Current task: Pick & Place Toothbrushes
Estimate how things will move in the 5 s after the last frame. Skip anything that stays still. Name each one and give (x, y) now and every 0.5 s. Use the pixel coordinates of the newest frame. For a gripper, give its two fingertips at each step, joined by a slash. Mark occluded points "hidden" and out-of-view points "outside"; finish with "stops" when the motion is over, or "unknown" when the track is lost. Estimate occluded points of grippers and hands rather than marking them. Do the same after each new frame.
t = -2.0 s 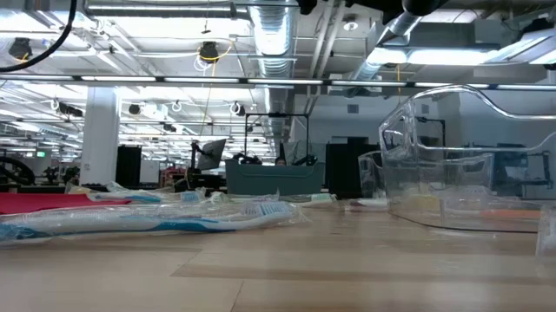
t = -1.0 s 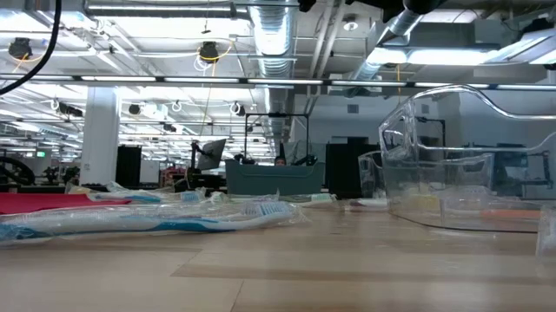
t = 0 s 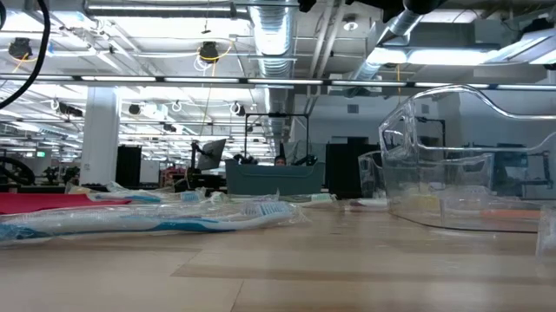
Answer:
robot's left gripper: outside outside outside outside (48, 43)/(47, 27) (113, 7)/outside outside (189, 21)/(181, 5) (232, 22)/(223, 10) (276, 29)/(271, 19) (277, 51)/(274, 44)

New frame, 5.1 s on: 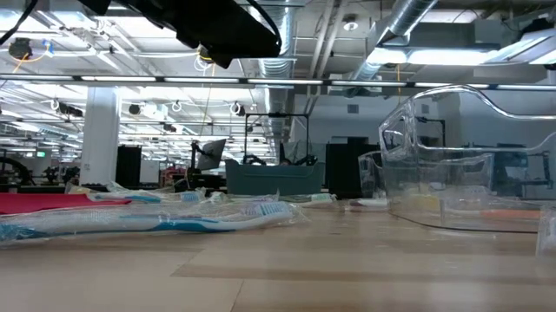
robot's left gripper: (278, 50)/(275, 43) (267, 79)/(264, 73) (262, 80)/(259, 74) (262, 80)/(259, 73) (262, 80)/(259, 74) (250, 107)/(246, 103) (253, 115)/(250, 112) (249, 130)/(247, 128) (256, 127)/(255, 125) stops
robot's right gripper: outside outside outside outside outside outside (457, 79)/(449, 82) (481, 121)/(471, 123) (510, 168)/(495, 168) (504, 192)/(488, 191) (513, 211)/(495, 209)

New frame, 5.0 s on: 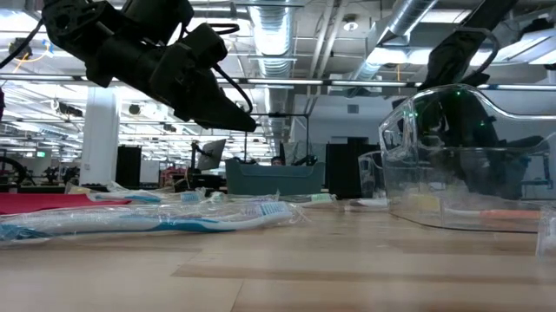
wrapped orange toothbrush: (473, 201) (473, 201) (461, 173) (449, 146) (437, 118) (454, 88) (470, 59) (481, 55) (489, 99) (501, 136) (505, 161)
robot's left gripper: (255, 126)/(254, 124) (255, 126)/(253, 123) (255, 126)/(253, 123) (243, 140)/(241, 137) (242, 141)/(240, 139) (242, 140)/(240, 137) (244, 137)/(242, 134) (236, 130)/(232, 125) (220, 58)/(208, 46) (221, 53)/(208, 41) (221, 53)/(208, 41)
robot's right gripper: (513, 211)/(495, 209) (507, 212)/(499, 211) (504, 202)/(503, 201) (464, 170)/(463, 170) (428, 119)/(427, 119) (434, 79)/(434, 79) (471, 60)/(471, 60) (464, 55)/(463, 55) (490, 110)/(490, 110) (501, 153)/(500, 153) (506, 163)/(505, 163)

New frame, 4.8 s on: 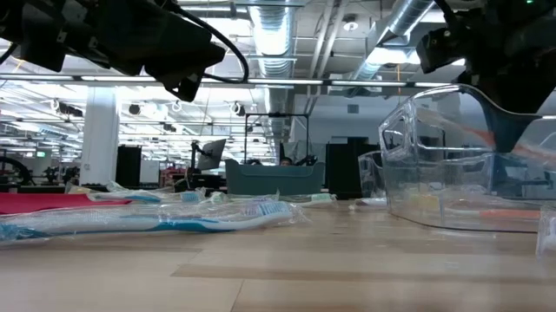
wrapped orange toothbrush: (503, 142) (509, 195) (504, 183) (502, 177) (498, 204) stops
robot's left gripper: (221, 53)/(209, 41) (220, 53)/(207, 40) (220, 52)/(207, 40) (220, 52)/(207, 40) (220, 52)/(207, 40) (219, 52)/(207, 40) (220, 53)/(208, 40) (236, 66)/(227, 56) (232, 69)/(223, 60) (243, 92)/(236, 86) (253, 133)/(249, 134)
robot's right gripper: (499, 154)/(499, 154) (519, 211)/(518, 211) (512, 197)/(511, 196) (506, 187)/(503, 186) (512, 188)/(494, 181) (465, 130)/(449, 127) (401, 50)/(393, 53) (349, 17)/(349, 19) (324, 0)/(324, 8) outside outside

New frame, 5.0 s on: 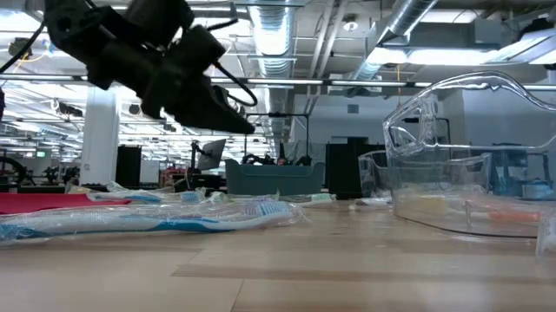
robot's left gripper: (254, 130)/(251, 131) (260, 128)/(257, 131) (264, 121)/(261, 124) (272, 103)/(270, 105) (272, 103)/(270, 104) (272, 102)/(270, 103) (272, 101)/(270, 102) (272, 101)/(271, 102) (272, 102)/(270, 103) (259, 126)/(257, 127) (257, 130)/(255, 131)
robot's right gripper: outside outside outside (323, 19)/(326, 28) (335, 57)/(340, 64) (336, 59)/(340, 66) (336, 58)/(340, 65) (336, 59)/(340, 65) (383, 138)/(388, 140) (387, 126)/(391, 131) (431, 138)/(433, 139)

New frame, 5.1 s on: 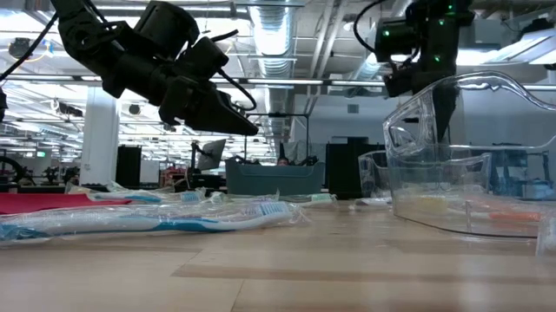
wrapped white toothbrush: (395, 202) (395, 202) (395, 202) (395, 202) (395, 202) (391, 202) (385, 203) stops
robot's left gripper: (257, 131)/(255, 132) (254, 136)/(252, 137) (251, 140)/(248, 141) (251, 140)/(248, 141) (250, 142)/(247, 143) (249, 143)/(246, 145) stops
robot's right gripper: (431, 143)/(431, 144) (452, 175)/(449, 174) (455, 185)/(451, 181) (452, 191)/(448, 186) (445, 193)/(443, 189) (455, 209)/(451, 205) (451, 192)/(451, 192) (446, 194)/(445, 193) (444, 195)/(443, 193) (438, 195)/(437, 193) (444, 195)/(443, 194)

